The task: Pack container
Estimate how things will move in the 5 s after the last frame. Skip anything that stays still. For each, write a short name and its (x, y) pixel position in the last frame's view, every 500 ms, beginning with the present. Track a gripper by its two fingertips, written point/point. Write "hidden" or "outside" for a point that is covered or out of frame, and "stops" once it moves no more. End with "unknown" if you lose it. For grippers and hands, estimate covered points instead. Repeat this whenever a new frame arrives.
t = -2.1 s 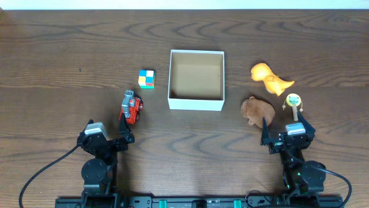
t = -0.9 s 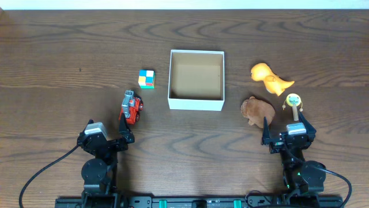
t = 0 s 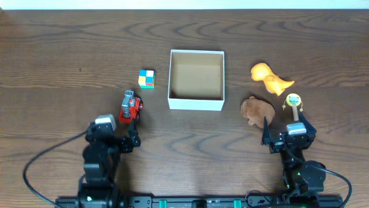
red toy truck: (131, 107) (131, 107) (131, 107) (131, 107) (131, 107) (131, 107) (130, 105) (142, 82) (171, 66) (189, 71) (185, 73)
robot's left gripper: (105, 121)/(133, 119) (96, 83)/(129, 87) (108, 88)/(136, 94) (112, 93)/(139, 99) (118, 104)/(142, 109) (124, 108)/(137, 111) (123, 107)/(136, 109) (128, 79)/(143, 80) (172, 59)/(187, 62) (182, 69)/(196, 72) (177, 71)/(191, 74)

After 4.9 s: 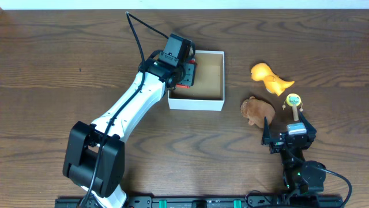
red toy truck: (186, 73) (184, 76) (181, 82) (180, 84) stops
robot's left gripper: (178, 70)/(192, 73) (176, 73)/(190, 76) (175, 81)/(189, 84) (174, 83)/(188, 86) (173, 82)/(190, 86) (173, 69)/(189, 73) (144, 64)/(162, 66) (120, 62)/(142, 62) (133, 72)/(153, 75) (134, 77)/(154, 79) (134, 79)/(153, 76)

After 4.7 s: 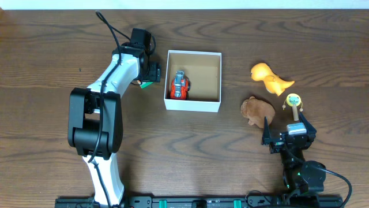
robot's left gripper: (134, 75)/(155, 76) (129, 82)/(148, 79) (127, 81)/(146, 77) (129, 79)/(148, 75) (129, 77)/(148, 74) (128, 78)/(147, 74) (131, 80)/(148, 77) (131, 80)/(147, 77) (133, 81)/(146, 79) (132, 76)/(144, 74) (136, 51)/(150, 49)

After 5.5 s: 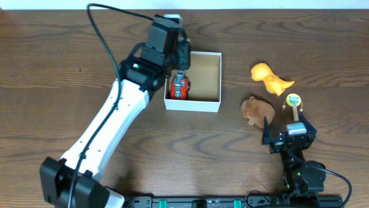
robot's left gripper: (174, 46)/(188, 47) (185, 57)/(198, 59) (182, 57)/(195, 61) (171, 56)/(184, 59) (168, 59)/(181, 63) (165, 62)/(182, 66) (169, 60)/(181, 63) (193, 63)/(197, 64) (192, 67)/(196, 68) (187, 66)/(191, 67) (182, 65)/(186, 66)

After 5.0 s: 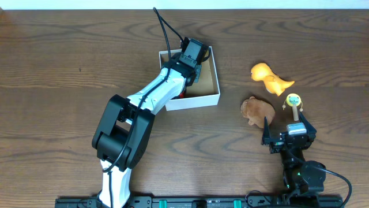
robot's left gripper: (182, 65)/(186, 66) (192, 66)/(193, 66) (190, 67)/(190, 67) (183, 66)/(184, 66) (180, 65)/(180, 65) (175, 53)/(179, 53) (155, 52)/(156, 52) (180, 72)/(181, 72) (187, 80)/(188, 80) (196, 85)/(196, 85) (191, 94)/(191, 94)

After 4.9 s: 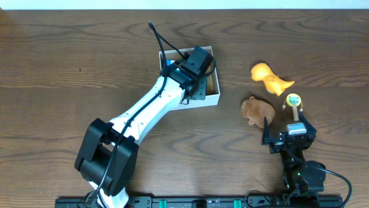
robot's left gripper: (192, 91)/(193, 91) (191, 97)/(191, 97) (190, 99)/(191, 99) (169, 75)/(170, 75) (82, 74)/(111, 63) stops
robot's right gripper: (266, 117)/(298, 113) (266, 117)/(298, 113) (266, 117)/(298, 113) (266, 117)/(298, 113) (266, 117)/(298, 113) (267, 117)/(299, 113) (288, 106)/(323, 110) (291, 69)/(325, 65) (305, 82)/(338, 81) (295, 105)/(314, 105) (295, 110)/(300, 110)

